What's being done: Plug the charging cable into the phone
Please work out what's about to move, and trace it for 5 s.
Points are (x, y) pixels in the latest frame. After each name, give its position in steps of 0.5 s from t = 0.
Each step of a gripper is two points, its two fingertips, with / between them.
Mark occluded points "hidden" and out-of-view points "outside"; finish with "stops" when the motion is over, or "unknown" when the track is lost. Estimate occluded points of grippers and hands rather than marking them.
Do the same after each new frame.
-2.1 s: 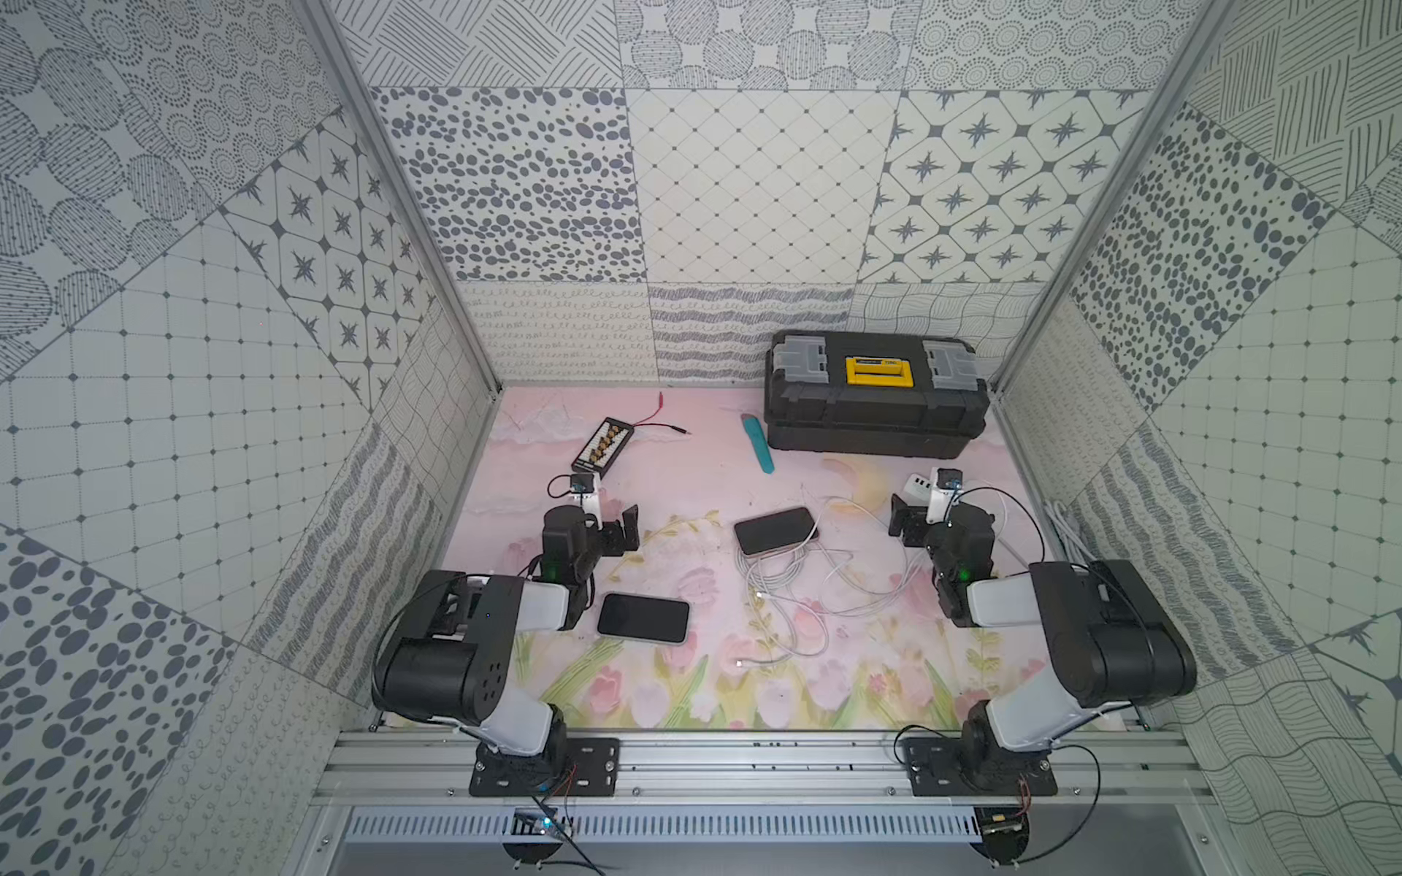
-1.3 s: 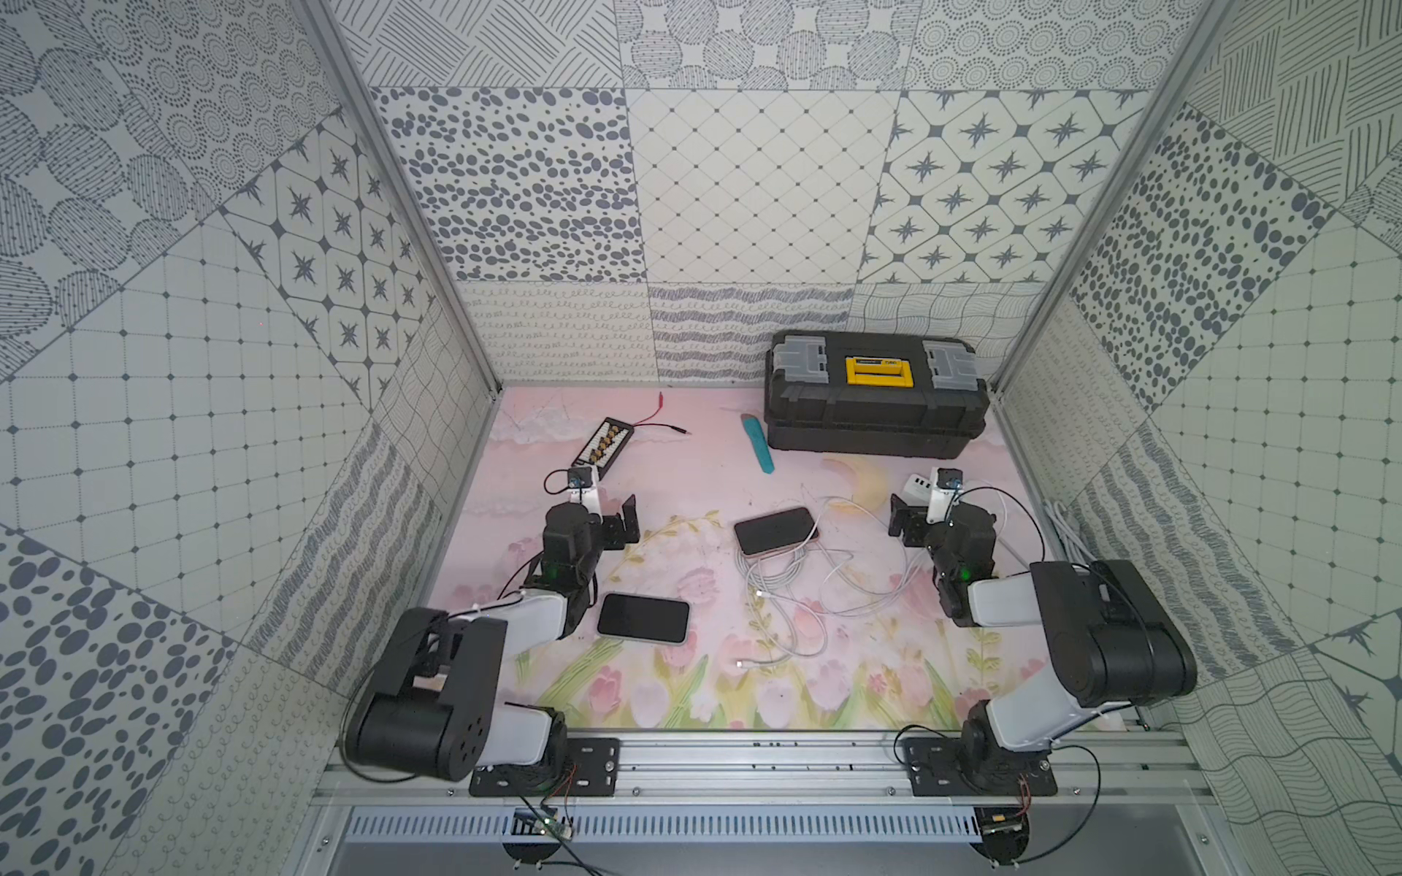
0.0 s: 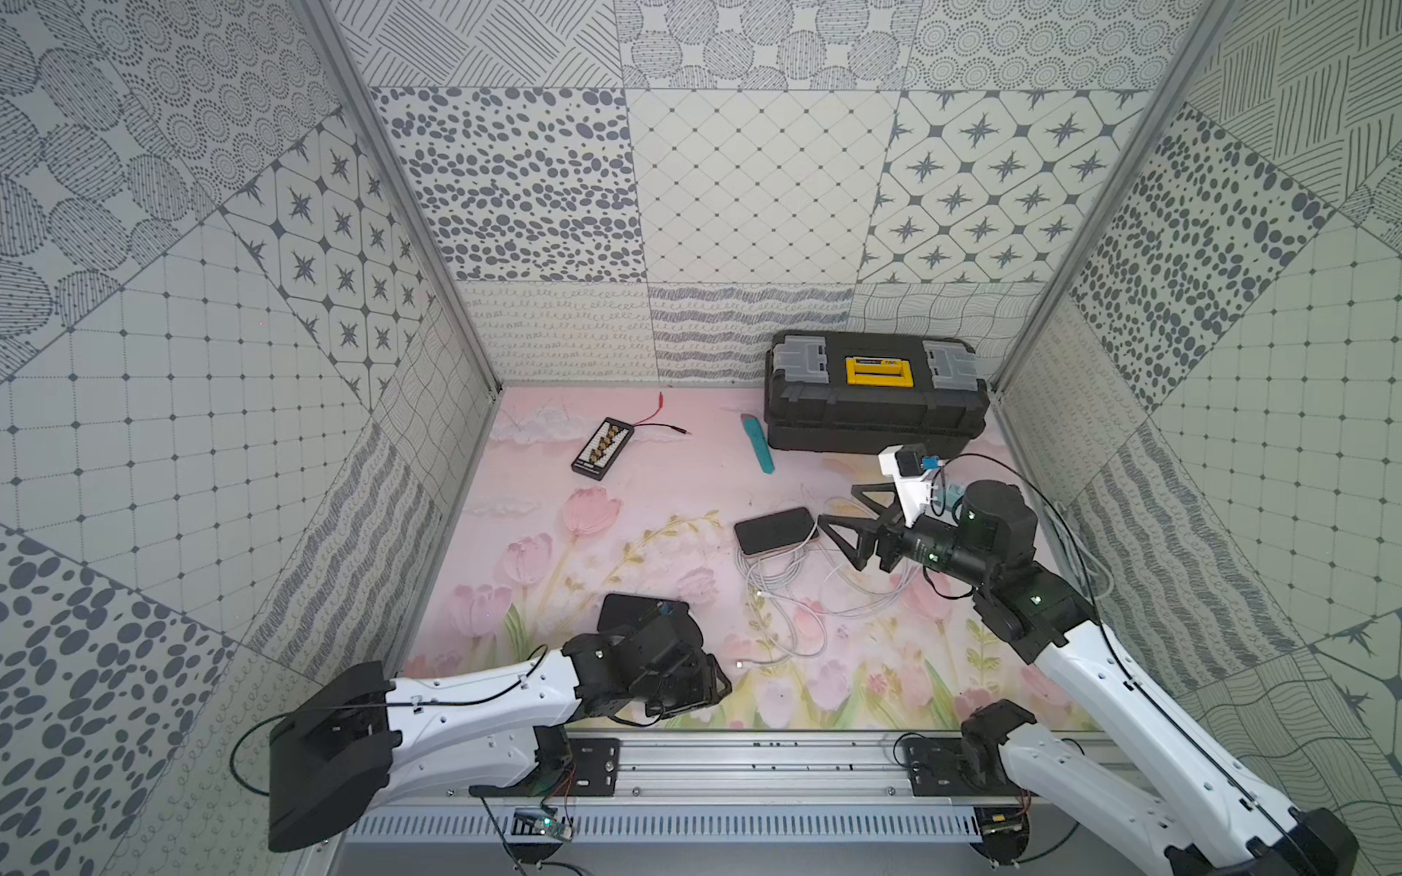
robot's left gripper: (702, 695)/(730, 687) (745, 682)/(768, 674) (741, 668)/(752, 663) (746, 665)/(752, 662) (747, 666)/(754, 663) (749, 669)/(753, 667) (751, 629)/(752, 628) (709, 592)/(711, 591) (709, 613)/(711, 613) stops
robot's right gripper: (818, 519)/(851, 491) (822, 530)/(853, 502) (822, 531)/(852, 504) (822, 534)/(851, 508) (820, 536)/(849, 511) (820, 536)/(849, 511) (799, 544)/(818, 521) (752, 554)/(756, 526) (751, 582)/(754, 548) (752, 625)/(753, 580) (734, 635)/(733, 606)

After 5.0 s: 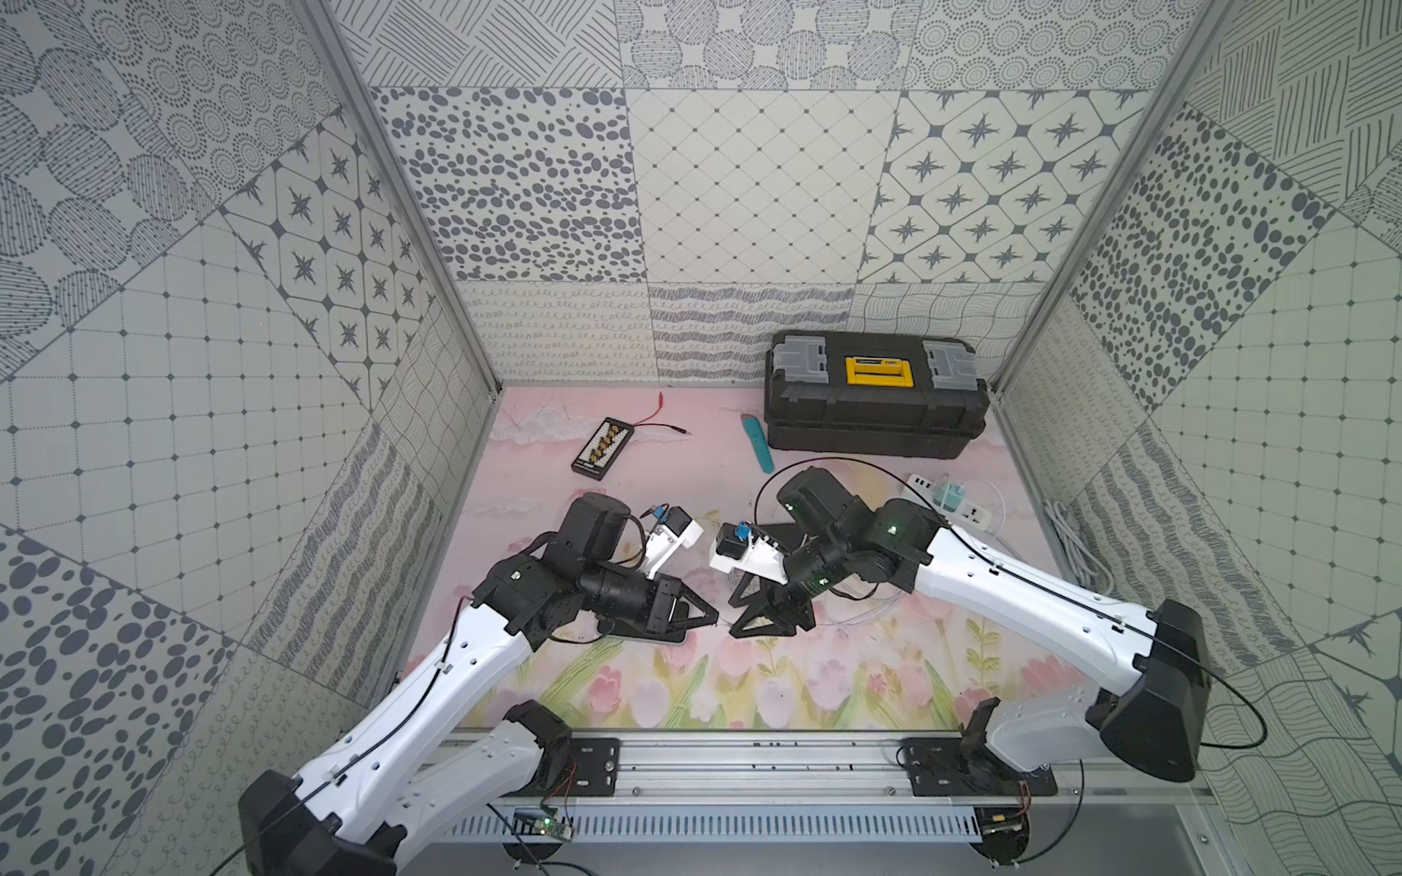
robot's left gripper: (714, 616)/(716, 616) (712, 618)/(714, 619) (711, 619)/(713, 620) (711, 619)/(713, 621) (687, 602)/(720, 618) (632, 661)/(678, 626) (618, 670)/(652, 617) (633, 648)/(654, 595) (632, 648)/(649, 595) (634, 642)/(646, 600) (628, 637)/(647, 597)
robot's right gripper: (733, 635)/(732, 607) (725, 642)/(723, 623) (718, 639)/(716, 626) (716, 635)/(716, 631) (715, 628)/(714, 624) (743, 583)/(744, 580) stops

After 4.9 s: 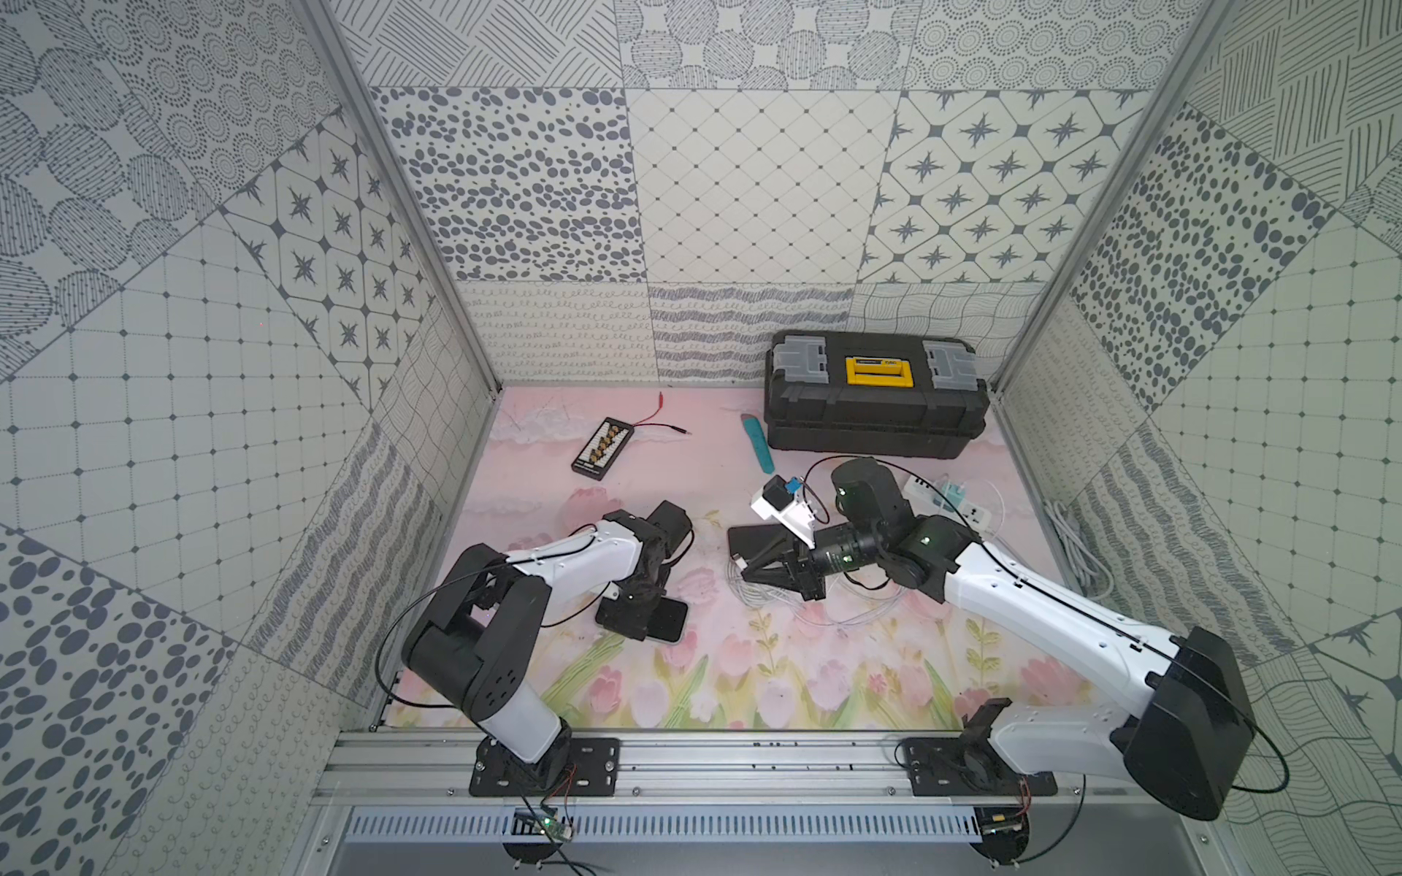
black phone: (642, 613) (650, 591) (663, 559) stops
robot's left gripper: (629, 640)/(646, 599) (640, 594)/(665, 555) (649, 550)/(679, 518) (652, 549)/(685, 520) (654, 547)/(687, 517) (653, 547)/(687, 517) (654, 549)/(688, 519) stops
robot's right gripper: (743, 577)/(744, 573) (742, 610)/(743, 607) (723, 630)/(725, 627) (707, 603)/(709, 601) stops

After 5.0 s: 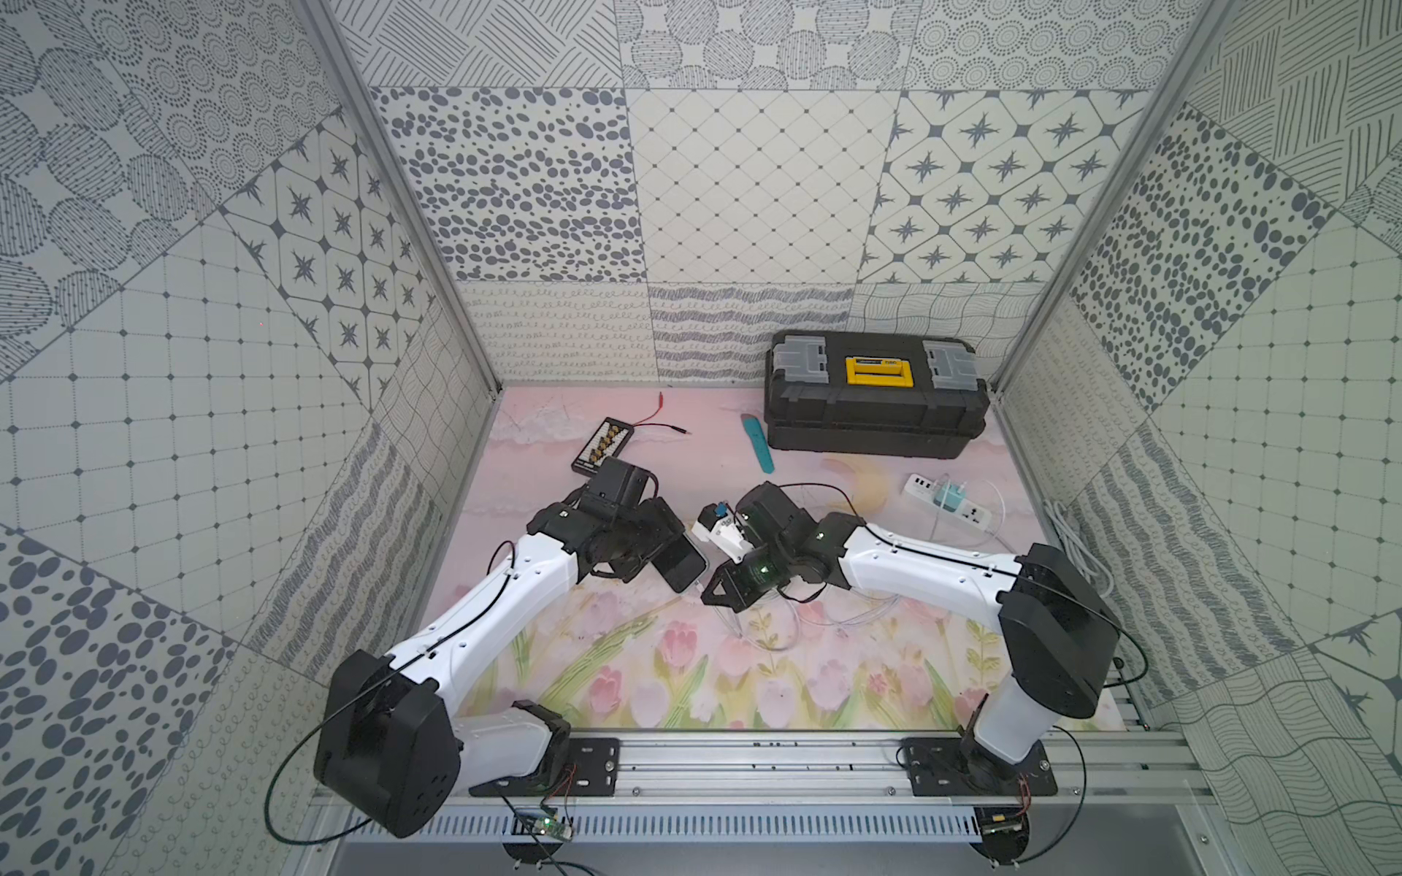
black phone: (668, 550) (668, 552) (668, 554) (673, 554) (677, 554) (678, 559) (665, 576) (646, 603) stops
robot's left gripper: (649, 558)/(682, 528) (650, 561)/(683, 531) (650, 565)/(682, 535) (654, 563)/(687, 534) (659, 563)/(692, 535) (660, 567)/(693, 539) (644, 586)/(679, 557) (622, 621)/(658, 593) (615, 614)/(660, 577) (624, 600)/(661, 563) (648, 600)/(683, 565)
robot's right gripper: (705, 597)/(707, 595) (704, 600)/(706, 599) (704, 603)/(707, 601) (706, 599)/(709, 598) (709, 599)/(712, 597) (702, 592)/(712, 585) (722, 564)/(742, 549) (757, 538)/(785, 529) (760, 549)/(778, 541) (758, 572)/(771, 566) (763, 584)/(772, 580)

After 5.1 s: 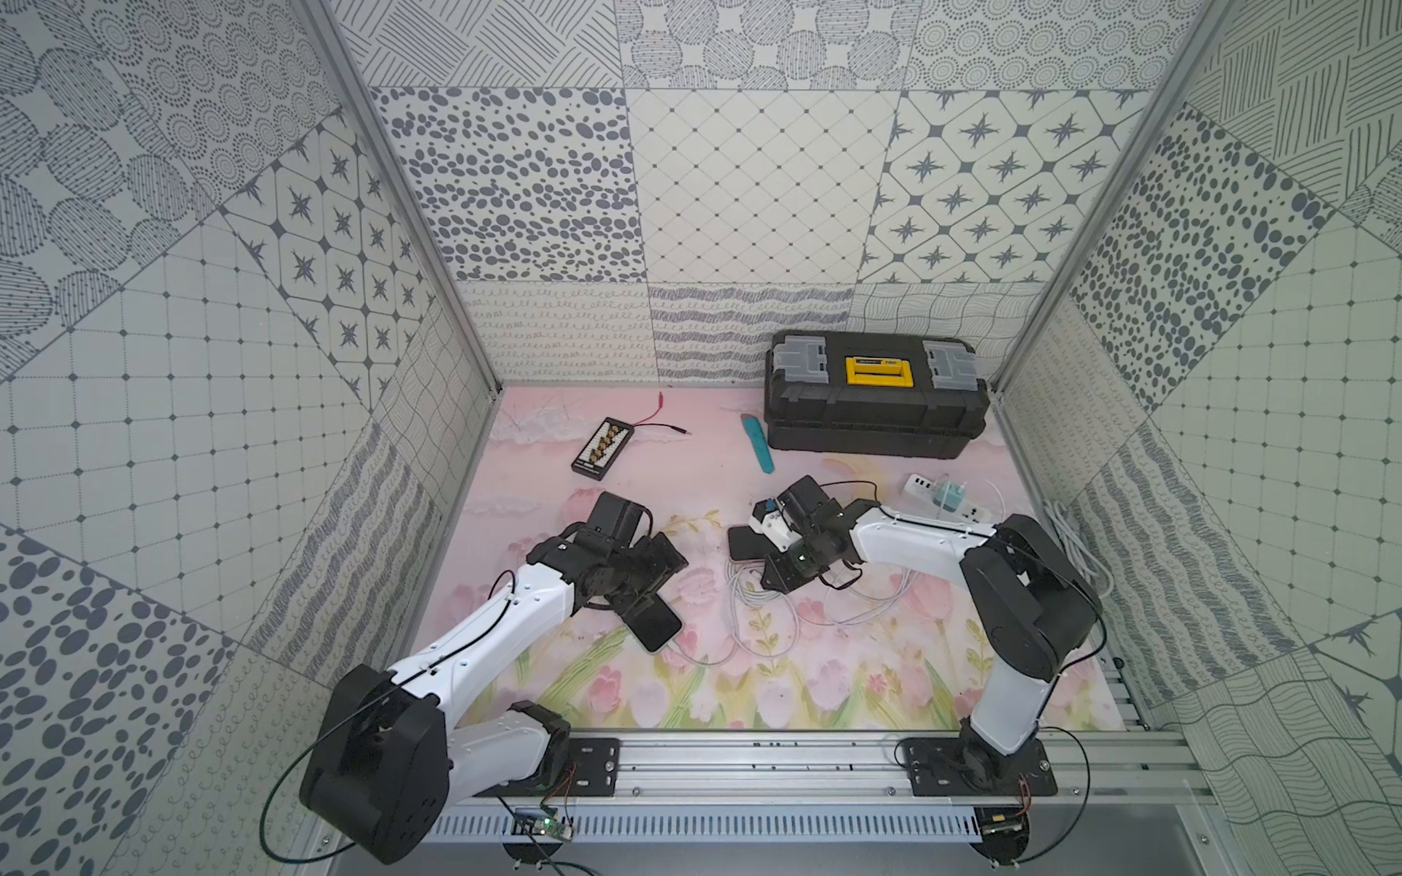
robot's left gripper: (651, 599)/(685, 564) (656, 589)/(689, 555) (678, 570)/(704, 544) (712, 564)/(728, 549) (729, 569)/(735, 563) stops
robot's right gripper: (763, 586)/(769, 583) (763, 587)/(765, 586) (748, 580)/(750, 579) (744, 598)/(744, 596) (742, 596)/(743, 594) (740, 595)/(741, 593) (736, 603)/(742, 587) (734, 602)/(739, 586) (731, 601)/(737, 586) (724, 580)/(726, 574) (726, 585)/(726, 581)

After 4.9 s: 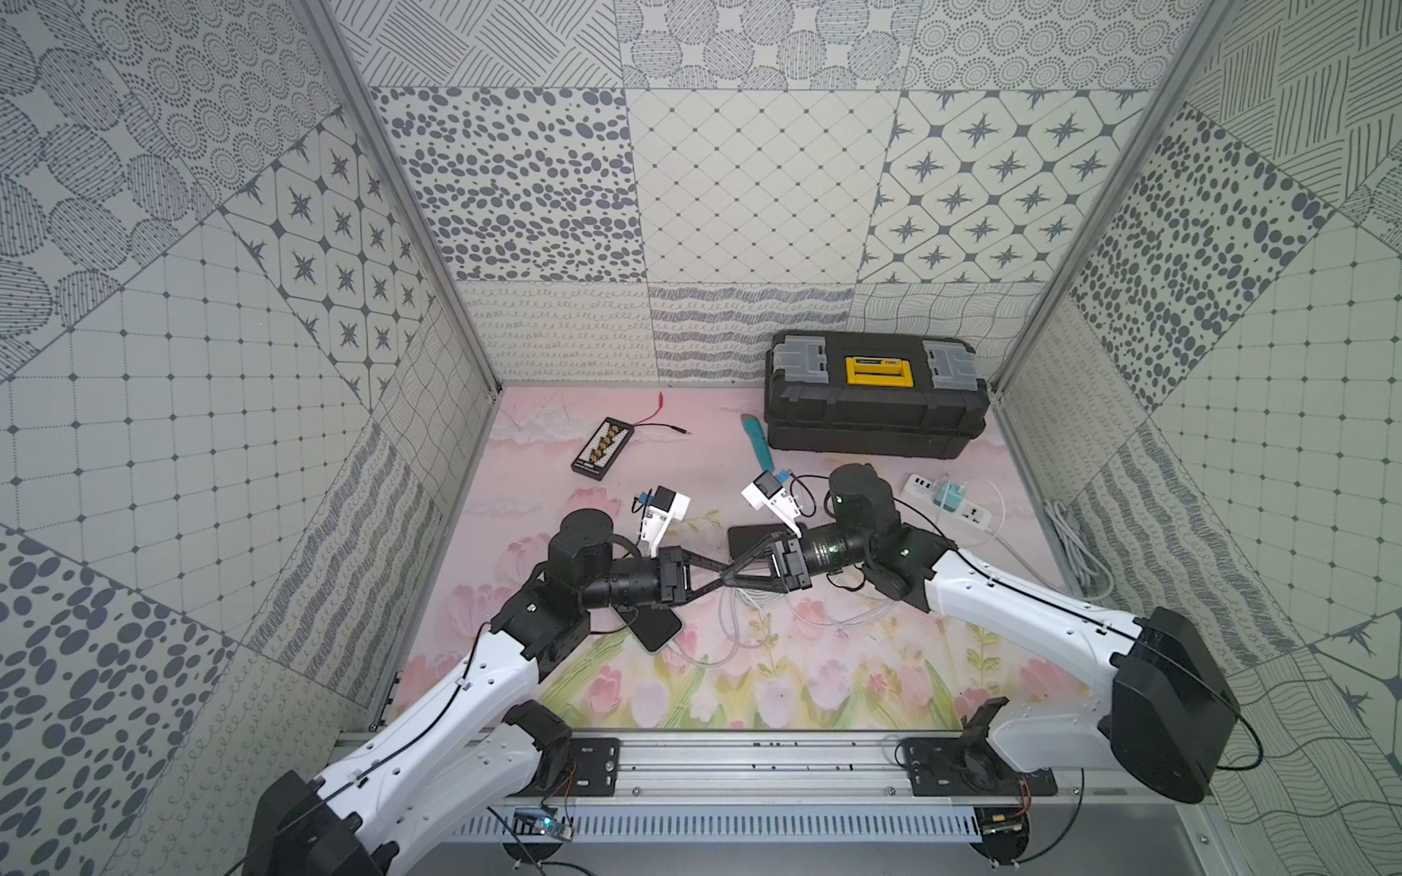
robot's left gripper: (732, 572)/(733, 572) (732, 572)/(733, 572) (731, 575)/(733, 574) (718, 577)/(739, 567) (685, 608)/(719, 571) (706, 602)/(738, 562) (709, 603)/(740, 562) (700, 604)/(731, 561) (704, 589)/(735, 543) (715, 582)/(746, 537) (730, 510)/(781, 500)
robot's right gripper: (723, 581)/(724, 577) (729, 593)/(729, 589) (730, 594)/(730, 593) (735, 583)/(735, 582) (790, 525)/(792, 525) (818, 520)/(821, 520) (811, 550)/(814, 549) (766, 578)/(769, 577) (792, 530)/(795, 530) (783, 521)/(786, 521) (806, 521)/(809, 521)

